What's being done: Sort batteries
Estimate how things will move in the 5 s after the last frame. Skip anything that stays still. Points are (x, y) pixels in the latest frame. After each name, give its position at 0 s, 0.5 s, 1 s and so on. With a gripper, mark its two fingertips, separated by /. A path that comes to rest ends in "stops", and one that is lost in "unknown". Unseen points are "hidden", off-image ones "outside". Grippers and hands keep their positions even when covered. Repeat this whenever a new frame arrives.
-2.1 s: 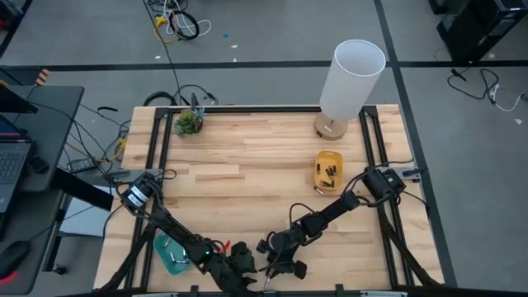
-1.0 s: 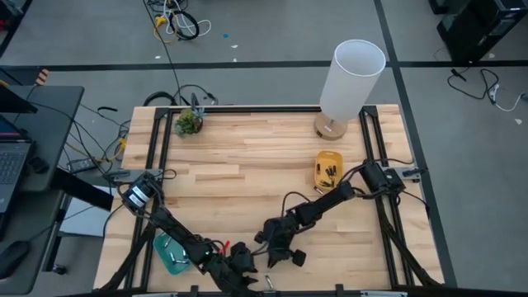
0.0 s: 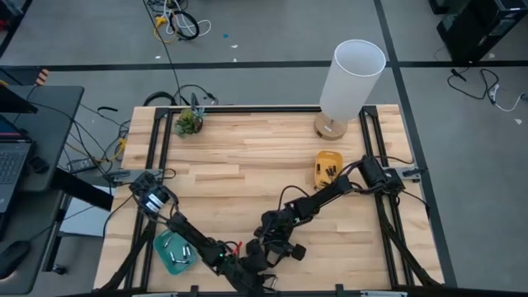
silver battery: (274, 283) (276, 283) (276, 284) (276, 285) (276, 285) (270, 274) (265, 263) (260, 256) (256, 255) stops
robot's left gripper: (274, 260)/(275, 269) (273, 249)/(274, 256) (264, 250)/(264, 254) (251, 265)/(252, 267) (250, 268)/(250, 269) (252, 270)/(252, 271) (249, 265)/(249, 266) (253, 256)/(255, 263) (254, 249)/(258, 260) (255, 252)/(258, 257) (256, 253)/(257, 255)
robot's right gripper: (274, 261)/(265, 256) (273, 253)/(265, 247) (279, 266)/(271, 260) (281, 289)/(273, 282) (280, 288)/(273, 281) (276, 283)/(275, 282) (268, 267)/(267, 265) (261, 257)/(260, 256) stops

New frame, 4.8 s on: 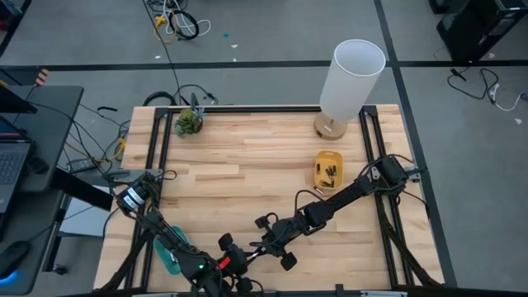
teal tray: (174, 250) (174, 250) (174, 250) (174, 250) (174, 250) (174, 250) (174, 250) (174, 250) (175, 249) (185, 241) (205, 225)
robot's left gripper: (256, 253)/(257, 256) (257, 253)/(258, 255) (253, 251)/(255, 254) (204, 263)/(205, 266) (181, 257)/(182, 260) (172, 251)/(175, 254) (167, 246)/(175, 251) (161, 231)/(168, 236) (158, 229)/(165, 234) (168, 227)/(169, 228) (190, 209)/(191, 210)
robot's right gripper: (257, 255)/(257, 254) (258, 257)/(256, 254) (265, 255)/(261, 248) (267, 248)/(264, 241) (267, 245)/(264, 239) stops

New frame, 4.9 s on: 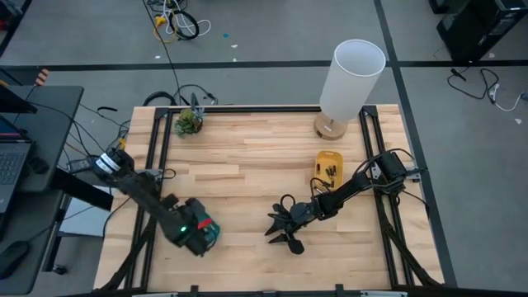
teal tray: (200, 229) (224, 207) (246, 182) (249, 179) stops
robot's left gripper: (185, 214)/(186, 215) (214, 187)/(214, 189) (243, 159)/(243, 161) (245, 162)/(245, 163) (250, 157)/(250, 165) (255, 149)/(256, 159) (240, 147)/(242, 157) (235, 152)/(238, 161) (240, 148)/(243, 157) (234, 149)/(238, 157) (234, 149)/(238, 158)
robot's right gripper: (269, 243)/(266, 236) (272, 242)/(270, 235) (282, 216)/(280, 210) (289, 190)/(288, 183) (293, 176)/(293, 170) (302, 159)/(304, 153) (315, 160)/(318, 155) (324, 167)/(324, 166) (318, 195)/(318, 195) (317, 203)/(317, 203) (319, 203)/(322, 195)

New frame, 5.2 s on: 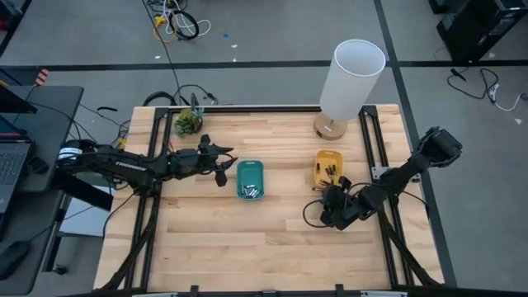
silver battery: (318, 190) (318, 189) hidden hidden hidden hidden hidden (265, 184) (258, 177) (254, 173) (254, 173)
robot's left gripper: (234, 149)/(238, 158) (234, 149)/(238, 158) (234, 150)/(238, 159) (234, 151)/(237, 160) (234, 153)/(238, 162) (234, 154)/(237, 162) (234, 153)/(238, 162) (235, 153)/(238, 161) (235, 157)/(238, 165) stops
robot's right gripper: (319, 200)/(322, 193) (317, 197)/(318, 190) (314, 192)/(314, 186) (314, 193)/(314, 191) (314, 195)/(314, 193) (306, 199)/(306, 198) (288, 198)/(288, 197) (260, 184)/(260, 182) (252, 181)/(252, 179) (254, 176)/(256, 167) (298, 162)/(302, 156)

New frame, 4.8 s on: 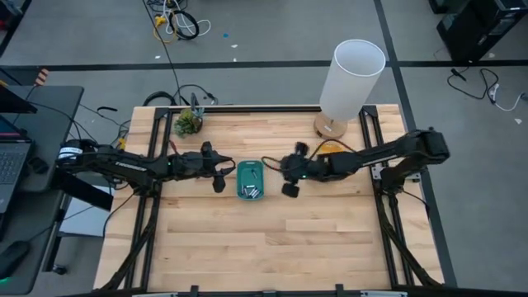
yellow tray: (328, 163) (328, 163) (328, 163) (325, 167) (320, 173) (308, 181) (301, 180) (298, 181) (298, 181) (297, 180) (292, 180)
robot's right gripper: (276, 172)/(278, 164) (330, 155)/(336, 150) (344, 166)/(348, 163) (341, 164)/(346, 163) (332, 170)/(334, 169) (317, 176)/(317, 175) (311, 175)/(314, 174) (307, 175)/(311, 173) (324, 184)/(327, 182) (310, 193)/(312, 192) (297, 199)/(297, 198)

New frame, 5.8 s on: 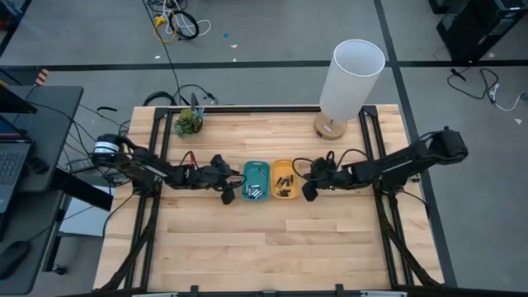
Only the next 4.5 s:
robot's left gripper: (240, 173)/(243, 181) (243, 178)/(245, 186) (243, 175)/(246, 183) (242, 172)/(246, 180) (243, 172)/(246, 180) (240, 171)/(244, 179) (229, 164)/(232, 173) (220, 152)/(222, 162) (216, 164)/(216, 165) (214, 156)/(214, 156)
robot's right gripper: (304, 176)/(304, 176) (299, 184)/(299, 184) (299, 183)/(299, 183) (297, 164)/(297, 164) (296, 165)/(296, 165) (296, 161)/(296, 161) (303, 158)/(303, 158) (314, 166)/(314, 166) (324, 167)/(324, 167) (329, 163)/(329, 163)

